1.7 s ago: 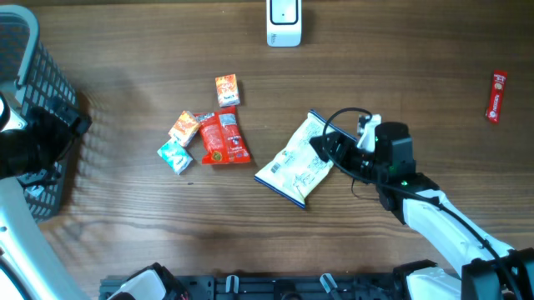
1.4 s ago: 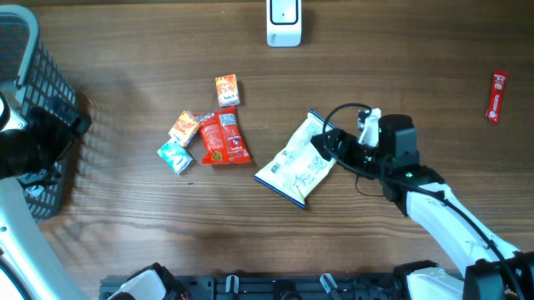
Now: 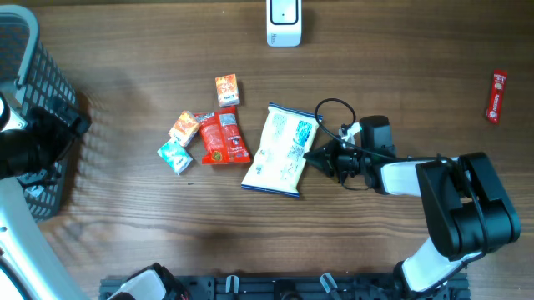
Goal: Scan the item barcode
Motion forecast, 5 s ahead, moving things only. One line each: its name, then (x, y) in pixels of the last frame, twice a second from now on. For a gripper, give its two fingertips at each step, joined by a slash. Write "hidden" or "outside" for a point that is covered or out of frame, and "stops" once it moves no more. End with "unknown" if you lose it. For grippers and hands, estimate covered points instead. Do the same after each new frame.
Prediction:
white snack bag with blue edges: (282, 150) (304, 147) (314, 144) (304, 140) (294, 135) stops
robot's left gripper: (54, 163)/(87, 119) (54, 163)/(87, 119) (54, 163)/(87, 119) (54, 163)/(87, 119) (54, 163)/(87, 119) (54, 163)/(87, 119) (54, 163)/(87, 119) (54, 163)/(87, 119) (54, 163)/(87, 119) (70, 143)/(102, 104) (165, 89)/(200, 72)
robot's right gripper: (306, 157)/(306, 157) (340, 149)/(340, 149) (333, 145)/(348, 168) (306, 132)/(318, 157) (311, 148)/(311, 148) (316, 132)/(316, 132) (313, 140)/(313, 140) (319, 139)/(321, 147) (330, 139)/(338, 149) (332, 134)/(345, 149) (331, 131)/(346, 148)

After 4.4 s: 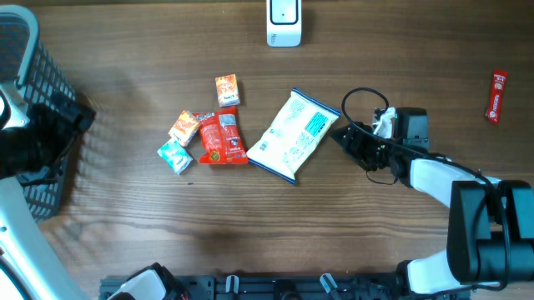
white snack bag with blue edges: (294, 135) (294, 135) (294, 135) (294, 135) (297, 137) (303, 142) (311, 146) (310, 146) (313, 147) (324, 151) (330, 153)
robot's left gripper: (62, 155)/(93, 113) (151, 95)/(187, 76) (218, 98)/(249, 87) (265, 122)/(293, 119) (271, 131)/(288, 131) (285, 142)/(285, 142) (288, 134)/(288, 134) (268, 125)/(293, 119) (279, 145)/(309, 140) (305, 156)/(319, 155) (312, 157)/(319, 156)

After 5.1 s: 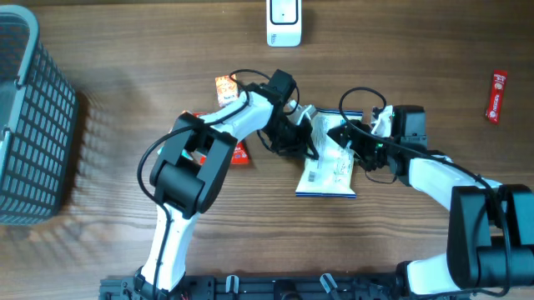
white snack bag with blue edges: (330, 153) (329, 152) (319, 146) (314, 148) (315, 152) (314, 152) (312, 150) (310, 135) (311, 112) (315, 94) (321, 74)
robot's left gripper: (317, 158)/(317, 158) (319, 157)/(319, 157) (303, 149)/(303, 149) (303, 148)/(303, 148) (301, 152)/(301, 152) (299, 155)/(299, 155) (295, 159)/(296, 159) (272, 160)/(279, 155) (220, 113)/(229, 104) (183, 113)/(210, 98) (180, 109)/(208, 95)
robot's right gripper: (330, 135)/(344, 150) (335, 143)/(343, 150) (322, 146)/(334, 159) (313, 146)/(327, 161) (310, 144)/(319, 157) (312, 147)/(314, 152) (313, 144)/(313, 144) (312, 127)/(313, 127) (315, 106)/(315, 106) (318, 90)/(318, 90) (323, 71)/(323, 72)

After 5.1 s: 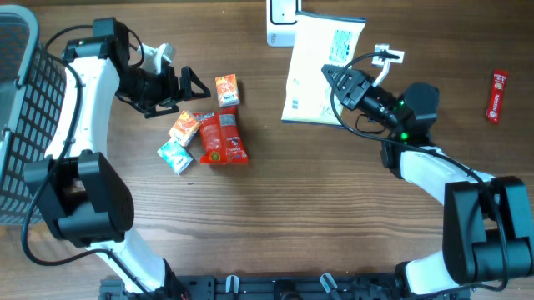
white snack bag with blue edges: (322, 69) (341, 59) (359, 49) (378, 38) (355, 23) (328, 7) (290, 12) (270, 15) (344, 17) (473, 39) (507, 61)
robot's right gripper: (325, 68)/(325, 68) (337, 70)/(338, 70) (402, 54)/(404, 54) (372, 30)/(374, 29) (339, 18)/(340, 17) outside (264, 16)/(264, 15) (263, 17)/(264, 16) outside (493, 43)/(494, 43) (499, 65)/(523, 62)

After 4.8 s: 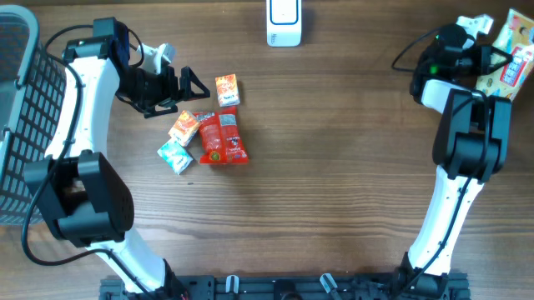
white snack bag with blue edges: (509, 57) (504, 67) (509, 89) (511, 108) stops
red snack pouch: (221, 137) (221, 137) (221, 137) (221, 137) (221, 137) (221, 137) (221, 137) (221, 137) (221, 136) (224, 134) (238, 137)
robot's left gripper: (179, 108)/(207, 96) (179, 108)/(207, 96) (179, 108)/(207, 96) (179, 108)/(207, 96) (179, 108)/(207, 96) (179, 108)/(207, 96) (179, 108)/(207, 96) (179, 108)/(207, 95) (201, 142)/(232, 130) (198, 152)/(229, 135) (238, 143)/(238, 142)
robot's right gripper: (509, 59)/(515, 58) (497, 65)/(525, 62) (517, 74)/outside (503, 96)/outside (524, 54)/outside (439, 47)/(468, 65) (339, 80)/(364, 94) (322, 79)/(351, 103) (328, 73)/(356, 101) stops

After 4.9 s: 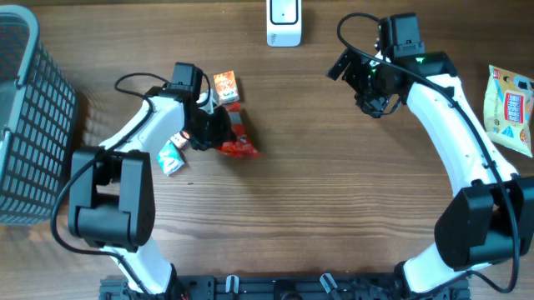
red snack pouch: (229, 132) (270, 157) (280, 157) (280, 157) (280, 159) (277, 164) (276, 167) (276, 167) (274, 166) (269, 164) (268, 163)
robot's left gripper: (233, 140)/(234, 140) (269, 160)/(279, 157) (236, 136)/(270, 125) (151, 115)/(191, 95) (119, 120)/(157, 93) stops
robot's right gripper: (328, 73)/(356, 101) (328, 73)/(356, 101) (328, 73)/(356, 101) (322, 72)/(349, 99) (275, 148)/(275, 148) (271, 167)/(272, 167) (256, 146)/(293, 150) (276, 149)/(312, 153) (276, 159)/(301, 166) (275, 167)/(285, 174) (284, 168)/(285, 168)

